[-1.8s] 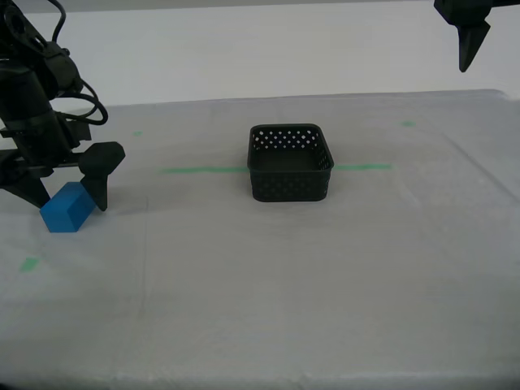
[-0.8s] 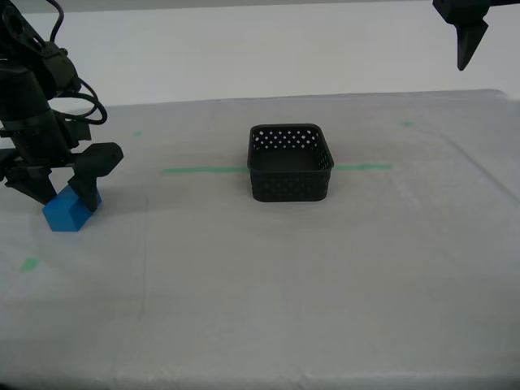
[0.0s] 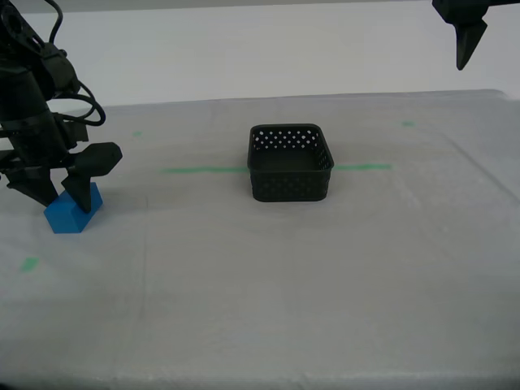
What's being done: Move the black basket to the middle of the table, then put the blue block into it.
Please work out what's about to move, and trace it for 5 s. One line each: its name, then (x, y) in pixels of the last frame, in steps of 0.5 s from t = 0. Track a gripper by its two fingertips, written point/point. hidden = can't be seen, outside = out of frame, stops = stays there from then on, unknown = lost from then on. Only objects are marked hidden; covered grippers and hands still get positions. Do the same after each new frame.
blue block: (73, 208) (81, 182) (89, 155) (122, 116) (141, 82) (165, 73) (200, 74) (260, 92) (281, 111) (279, 123) (279, 135)
left gripper: (58, 211)/(88, 212) (66, 186)/(97, 185) (74, 160)/(106, 159) (107, 120)/(139, 117) (127, 86)/(158, 83) (150, 78)/(182, 74) (186, 80)/(216, 76) (248, 98)/(275, 95) (269, 116)/(295, 113) (266, 127)/(294, 123) (265, 127)/(300, 123)

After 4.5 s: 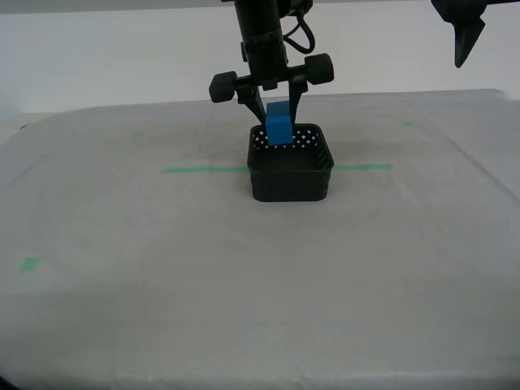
blue block: (279, 123) (279, 134) (280, 146) (280, 158) stops
left gripper: (266, 127)/(293, 124) (265, 127)/(299, 123) (264, 128)/(306, 122) (262, 128)/(312, 121) (257, 114)/(308, 107) (244, 95)/(296, 90) (221, 76)/(274, 73) (174, 72)/(229, 68) (114, 80)/(171, 73) (71, 96)/(128, 89) (59, 108)/(114, 103)

